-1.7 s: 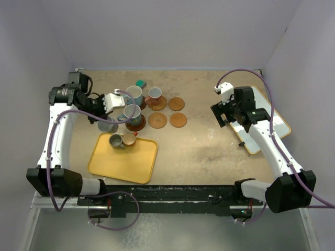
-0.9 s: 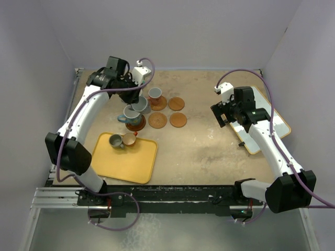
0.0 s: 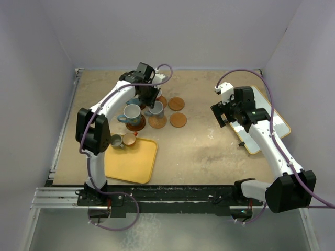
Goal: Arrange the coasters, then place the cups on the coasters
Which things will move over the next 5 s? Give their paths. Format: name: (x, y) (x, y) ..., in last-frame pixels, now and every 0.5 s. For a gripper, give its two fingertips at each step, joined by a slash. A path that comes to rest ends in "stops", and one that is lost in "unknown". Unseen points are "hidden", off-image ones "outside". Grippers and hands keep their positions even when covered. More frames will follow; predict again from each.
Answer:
robot's left gripper: (153, 106)/(154, 107) (152, 110)/(153, 110) (152, 110)/(153, 110) (152, 110)/(153, 111) (151, 110)/(152, 111) (151, 109)/(154, 110) (150, 106)/(155, 109) (137, 95)/(145, 103) (126, 121)/(130, 133) (110, 129)/(115, 137) (111, 134)/(116, 139)

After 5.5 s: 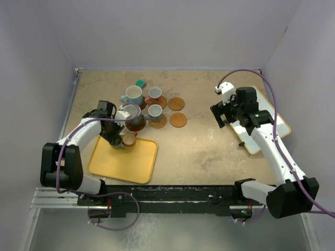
small grey-green cup: (116, 141) (115, 143) (116, 135) (127, 140) (136, 149) (152, 149) (166, 147) (175, 145) stops
robot's left gripper: (111, 139)/(114, 141) (112, 139)/(113, 140) (112, 128)/(113, 129) (128, 133)/(128, 135) (140, 144)/(140, 145) (156, 144)/(155, 145) (178, 142)/(177, 143) (183, 143)/(180, 146) (183, 132)/(175, 142) (143, 107)/(145, 122) (114, 91)/(126, 102)
robot's right gripper: (217, 119)/(233, 108) (216, 119)/(232, 108) (215, 118)/(232, 107) (214, 118)/(230, 107) (214, 118)/(230, 107) (214, 118)/(231, 107) (217, 117)/(234, 107) (218, 117)/(235, 106) (219, 116)/(237, 106) (202, 122)/(216, 111) (180, 145)/(188, 133)

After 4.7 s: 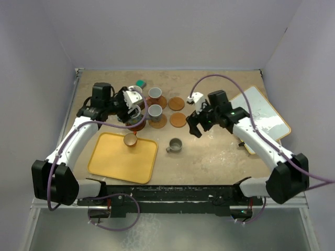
small grey-green cup: (175, 145) (175, 145) (175, 145) (175, 145) (175, 145) (177, 144) (180, 132) (187, 104) (184, 93) (180, 96) (178, 99)
robot's left gripper: (131, 101)/(137, 114) (113, 95)/(125, 105) (109, 97)/(122, 106) (109, 97)/(122, 106) (108, 97)/(122, 106) (108, 98)/(122, 107) (103, 96)/(117, 104) stops
robot's right gripper: (190, 132)/(201, 120) (177, 142)/(184, 132) (177, 142)/(181, 135) (177, 142)/(179, 138) (177, 141)/(179, 139) (178, 140)/(178, 140) (184, 126)/(184, 126) (192, 98)/(192, 98) (188, 87)/(188, 87) (184, 91)/(184, 91) (183, 94)/(183, 94)

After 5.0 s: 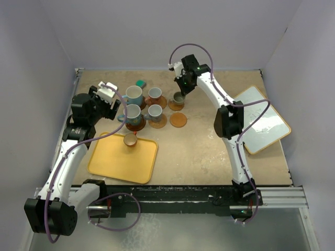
small orange cup: (130, 140) (130, 140) (130, 140) (130, 140) (130, 140) (130, 140) (130, 140) (130, 140) (130, 140) (130, 143) (128, 146)
robot's left gripper: (102, 96)/(117, 104) (103, 97)/(117, 106) (103, 97)/(118, 106) (104, 97)/(118, 106) (104, 98)/(119, 106) (111, 102)/(125, 114) (122, 117)/(127, 132) (128, 128)/(131, 138) (131, 134)/(132, 137) (126, 139)/(128, 143) (122, 141)/(125, 148)
robot's right gripper: (183, 95)/(183, 94) (182, 97)/(182, 97) (181, 97)/(181, 96) (180, 97)/(181, 96) (178, 98)/(183, 95) (180, 91)/(190, 83) (195, 111)/(205, 102) (197, 120)/(206, 111) (196, 120)/(205, 111) stops

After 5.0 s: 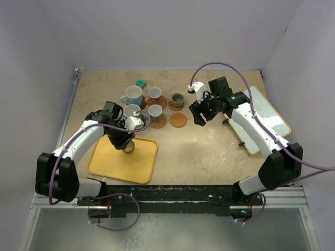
small orange cup: (128, 146) (128, 146) (128, 146) (129, 148) (135, 143) (151, 129) (165, 117) (172, 114) (178, 111) (180, 112) (179, 115)
robot's left gripper: (122, 141)/(125, 148) (128, 133)/(129, 142) (132, 138)/(131, 145) (133, 143)/(133, 144) (137, 137)/(137, 138) (151, 121)/(151, 122) (165, 109)/(165, 109) (171, 105)/(172, 106) (177, 104)/(178, 105) (177, 107)/(178, 108) (176, 111)/(177, 111)
robot's right gripper: (195, 122)/(203, 113) (195, 122)/(203, 113) (195, 122)/(203, 113) (195, 124)/(203, 114) (194, 123)/(202, 113) (194, 120)/(203, 110) (208, 111)/(220, 104) (220, 103)/(236, 98) (223, 102)/(243, 97) stops

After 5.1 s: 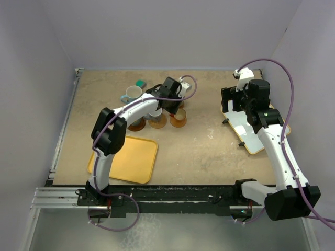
robot's left gripper: (176, 111)/(177, 112) (175, 113)/(176, 114) (173, 112)/(174, 113) (174, 113)/(175, 113) (173, 113)/(175, 114) (173, 112)/(177, 114) (172, 105)/(179, 109) (140, 79)/(156, 89) (105, 88)/(126, 95) (88, 96)/(110, 97) (86, 99)/(109, 100)
robot's right gripper: (223, 102)/(242, 97) (222, 102)/(242, 97) (222, 102)/(242, 97) (222, 102)/(242, 97) (222, 102)/(242, 97) (222, 102)/(242, 97) (222, 102)/(242, 97) (220, 105)/(239, 99) (221, 104)/(240, 97) (225, 105)/(245, 99) (229, 102)/(250, 98)

